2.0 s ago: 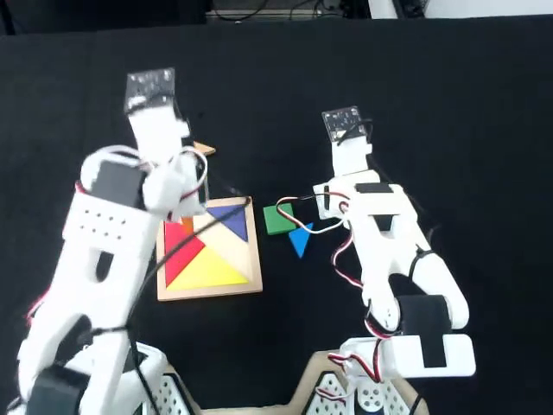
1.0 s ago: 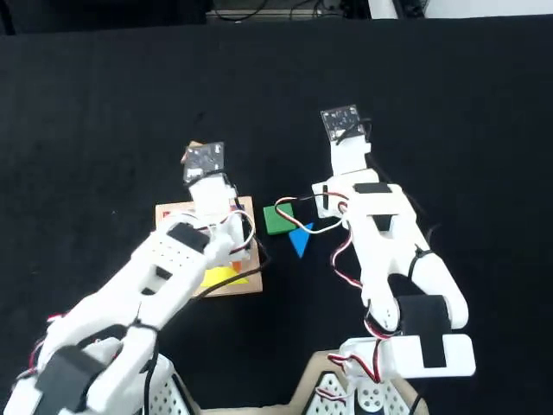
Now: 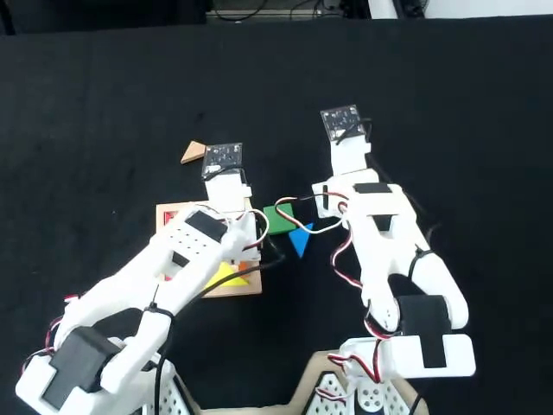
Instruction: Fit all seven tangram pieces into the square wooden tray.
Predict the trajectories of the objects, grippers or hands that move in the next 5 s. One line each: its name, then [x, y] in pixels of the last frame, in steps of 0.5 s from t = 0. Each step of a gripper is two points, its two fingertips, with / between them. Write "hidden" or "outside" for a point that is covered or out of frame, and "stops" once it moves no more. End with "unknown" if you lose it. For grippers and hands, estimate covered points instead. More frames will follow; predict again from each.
orange parallelogram piece: [243, 252] [247, 258] [249, 260] [247, 262] [244, 263] [243, 262] [237, 267] [230, 276] [204, 282] [184, 282] [170, 276]
square wooden tray: [207, 247] [207, 247] [207, 247] [207, 247] [207, 247] [207, 247] [205, 251] [201, 258] [189, 266] [178, 272] [175, 273]
large red triangle: [179, 249] [179, 249] [179, 249] [179, 249] [179, 249] [179, 249] [177, 250] [174, 252] [164, 255] [155, 259] [153, 259]
large yellow triangle: [207, 272] [207, 272] [207, 272] [207, 273] [207, 273] [207, 274] [202, 277] [195, 283] [179, 290] [164, 295] [161, 296]
left gripper: [232, 252]/[254, 250] [236, 254]/[258, 252] [236, 255]/[261, 252] [236, 256]/[263, 254] [236, 257]/[262, 255] [237, 257]/[261, 255] [233, 259]/[256, 259] [227, 264]/[248, 266] [204, 267]/[224, 272] [177, 268]/[197, 270] [158, 264]/[178, 265]

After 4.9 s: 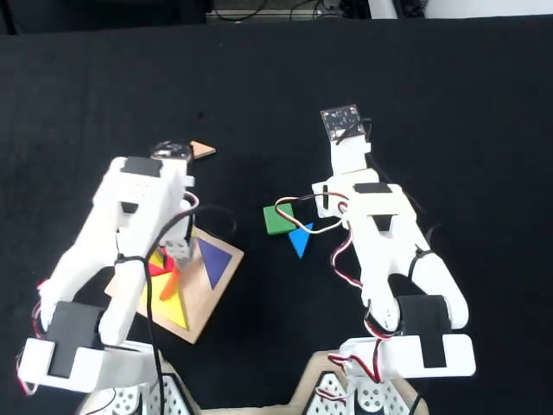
orange parallelogram piece: [171, 278] [168, 269] [168, 261] [179, 268] [191, 275] [196, 279] [197, 286] [199, 296] [201, 307] stops
square wooden tray: [175, 273] [175, 273] [175, 273] [175, 273] [175, 273] [175, 273] [177, 275] [180, 279] [184, 282] stops
large red triangle: [153, 259] [153, 259] [153, 259] [153, 259] [153, 259] [153, 259] [155, 260] [159, 262] [163, 263] stops
purple triangle: [214, 261] [214, 261] [214, 261] [214, 261] [214, 261] [214, 261] [217, 264] [220, 269] [224, 275] stops
left gripper: [162, 265]/[182, 265] [142, 262]/[162, 262] [140, 251]/[161, 251] [147, 252]/[168, 255] [154, 253]/[174, 259] [166, 249]/[186, 257] [175, 254]/[194, 263] [180, 268]/[198, 277] [185, 281]/[202, 291] [157, 286]/[173, 293] [108, 285]/[123, 287]
right gripper: [348, 223]/[359, 221] [348, 223]/[359, 221] [348, 223]/[359, 221] [348, 223]/[359, 221] [348, 223]/[359, 221] [348, 223]/[359, 221] [348, 223]/[359, 221] [348, 223]/[359, 221] [348, 223]/[359, 221] [315, 230]/[326, 225] [260, 241]/[271, 232]

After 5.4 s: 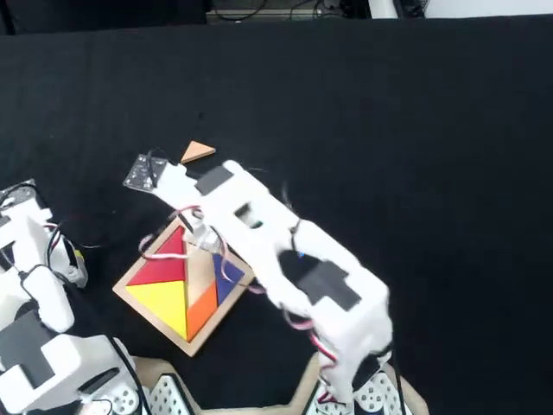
orange parallelogram piece: [201, 311] [201, 311] [201, 311] [219, 296] [247, 271] [253, 257] [247, 237] [252, 245] [251, 250] stops
square wooden tray: [185, 284] [185, 284] [185, 284] [196, 275] [214, 261] [220, 253] [215, 232] [221, 236] [220, 239] stops
large red triangle: [164, 264] [164, 264] [164, 264] [172, 262] [186, 259] [193, 257] [187, 235] [194, 233] stops
large yellow triangle: [166, 303] [166, 303] [166, 303] [183, 297] [213, 287] [222, 278] [216, 256] [219, 259] [218, 263] stops
purple triangle: [226, 277] [226, 277] [226, 277] hidden hidden [245, 220] [238, 200] hidden hidden [251, 215] [251, 215]
right gripper: [216, 250]/[226, 238] [203, 238]/[213, 225] [201, 249]/[210, 236] [206, 242]/[212, 228] [216, 222]/[217, 208] [218, 213]/[216, 200] [212, 196]/[212, 182] [219, 197]/[221, 184] [219, 201]/[222, 186] [205, 206]/[209, 189] [201, 211]/[206, 193]

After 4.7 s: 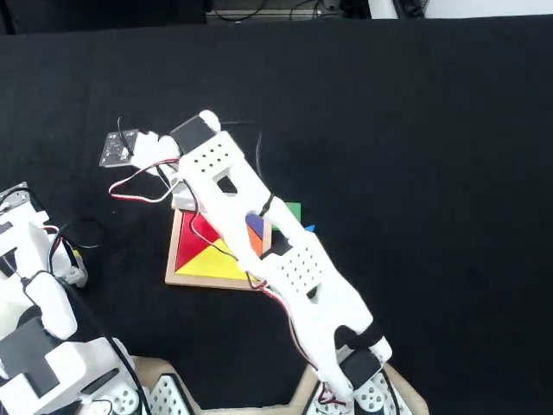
small tan triangle: hidden hidden hidden hidden [197, 152] hidden hidden [241, 178] [256, 180] [264, 181] [264, 181]
right gripper: [195, 208]/[200, 190] [206, 213]/[210, 196] [206, 220]/[211, 203] [206, 200]/[213, 182] [204, 169]/[216, 150] [198, 162]/[209, 145] [199, 167]/[207, 151] [233, 182]/[238, 167] [265, 164]/[273, 147] [279, 169]/[285, 151] [273, 189]/[275, 169]

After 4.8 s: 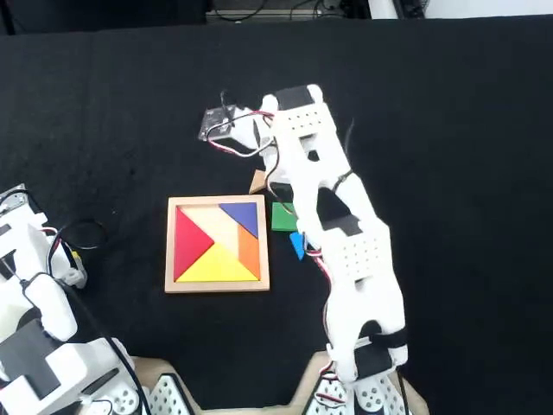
small tan triangle: [264, 181] hidden hidden [264, 182] hidden hidden [267, 186] [267, 199] [256, 230] [249, 248] hidden
right gripper: [280, 185]/[284, 166] [263, 195]/[262, 175] [266, 194]/[264, 174] [274, 191]/[271, 172] [265, 192]/[261, 173] [266, 192]/[262, 175] [270, 194]/[266, 177] [271, 206]/[265, 191] [261, 234]/[251, 222] [248, 248]/[236, 239] [237, 247]/[224, 237]

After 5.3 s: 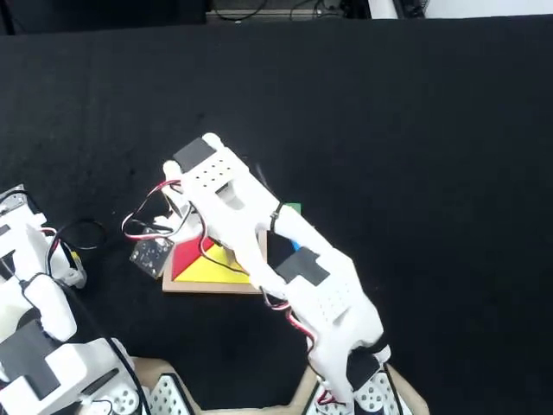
left gripper: [68, 285]/[82, 283] [68, 285]/[82, 283] [68, 285]/[82, 283] [68, 285]/[82, 283] [68, 285]/[82, 283] [68, 285]/[82, 283] [76, 278]/[91, 276] [118, 239]/[134, 240] [159, 201]/[176, 205] [223, 202]/[235, 214] [244, 207]/[248, 224]
right gripper: [235, 250]/[223, 239] [232, 243]/[230, 232] [228, 236]/[237, 224] [232, 228]/[249, 218] [242, 251]/[259, 240] [241, 251]/[259, 241] [247, 242]/[264, 232] [303, 249]/[320, 243] [358, 256]/[375, 253] [395, 263]/[412, 264] [424, 268]/[442, 272]

